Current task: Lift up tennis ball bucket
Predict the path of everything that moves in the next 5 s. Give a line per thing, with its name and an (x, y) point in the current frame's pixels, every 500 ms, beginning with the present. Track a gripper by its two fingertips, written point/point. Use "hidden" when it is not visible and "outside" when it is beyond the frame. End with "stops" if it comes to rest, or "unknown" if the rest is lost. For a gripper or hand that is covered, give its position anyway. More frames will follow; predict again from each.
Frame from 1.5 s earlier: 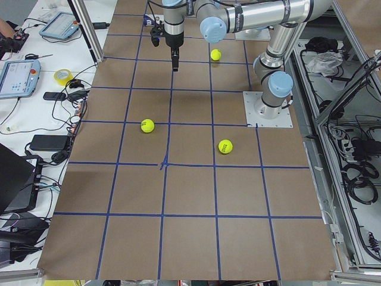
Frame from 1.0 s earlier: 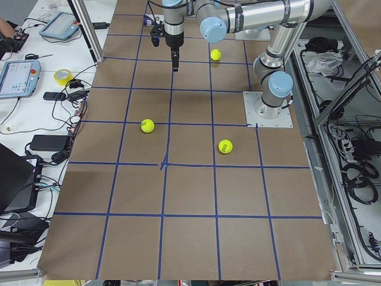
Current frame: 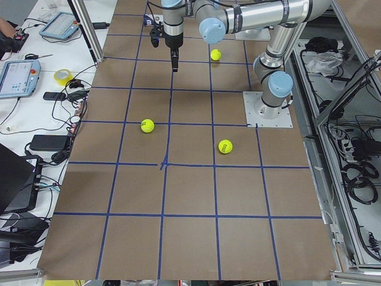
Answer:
white and blue tennis ball can: (158, 21) (158, 21) (158, 21) (158, 21) (158, 21) (158, 21) (158, 21) (158, 23) (157, 25) (155, 29) (159, 37)
robot's left gripper: (175, 72)/(175, 59) (176, 70)/(176, 56) (180, 66)/(180, 52) (183, 65)/(182, 52) (182, 65)/(182, 52) (182, 60)/(183, 47) (183, 53)/(185, 41) (183, 54)/(186, 42) (184, 56)/(186, 43) (182, 59)/(184, 46) (181, 64)/(181, 51)
robot's right gripper: outside (159, 7)/outside (157, 17)/(158, 10) (157, 24)/(158, 17) (160, 28)/(161, 21) (160, 29)/(161, 22) (159, 29)/(160, 23) (159, 28)/(159, 23) (158, 30)/(157, 26) (159, 37)/(154, 33) (162, 43)/(154, 41)

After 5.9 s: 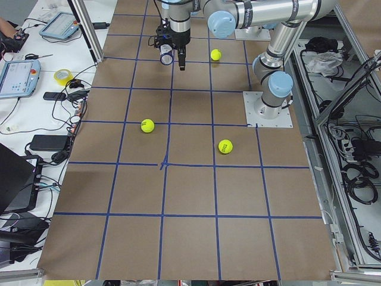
white and blue tennis ball can: (166, 52) (168, 58) (169, 63) (169, 65) stops
robot's left gripper: (183, 70)/(182, 57) (183, 72)/(183, 58) (184, 72)/(184, 58) (184, 72)/(184, 59) (185, 72)/(185, 59) (185, 72)/(185, 59) (185, 72)/(185, 59) (185, 72)/(185, 59) (183, 72)/(184, 59) (174, 71)/(176, 56) (164, 75)/(166, 59)
robot's right gripper: (169, 55)/(161, 54) (171, 62)/(164, 62) (172, 67)/(165, 66) (173, 69)/(165, 68) (173, 70)/(165, 70) (175, 69)/(163, 69) (174, 67)/(162, 66) (173, 53)/(161, 51) (169, 28)/(156, 25) (169, 12)/(159, 7) outside

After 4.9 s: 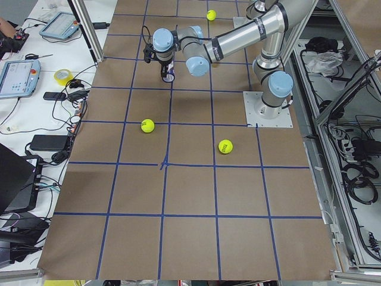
white and blue tennis ball can: (168, 66) (168, 66) (168, 66) (168, 66) (167, 65) (167, 65) (161, 64) (155, 65) (151, 65) stops
robot's left gripper: (165, 75)/(167, 59) (162, 77)/(160, 61) (165, 78)/(162, 64) (168, 78)/(166, 63) (169, 77)/(167, 64) (168, 72)/(167, 68) (159, 69)/(159, 65) (152, 61)/(152, 61) (148, 56)/(148, 56) (150, 54)/(150, 54) (151, 55)/(151, 52)

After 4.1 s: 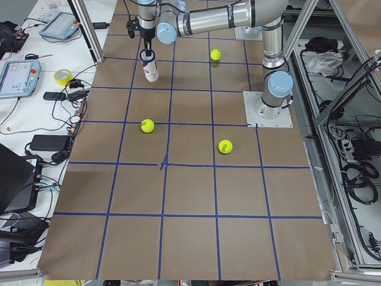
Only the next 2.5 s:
robot's left gripper: (148, 55)/(148, 55) (150, 54)/(150, 54) (151, 55)/(151, 50) (152, 48)/(152, 37) (154, 45)/(155, 33) (163, 54)/(163, 41)

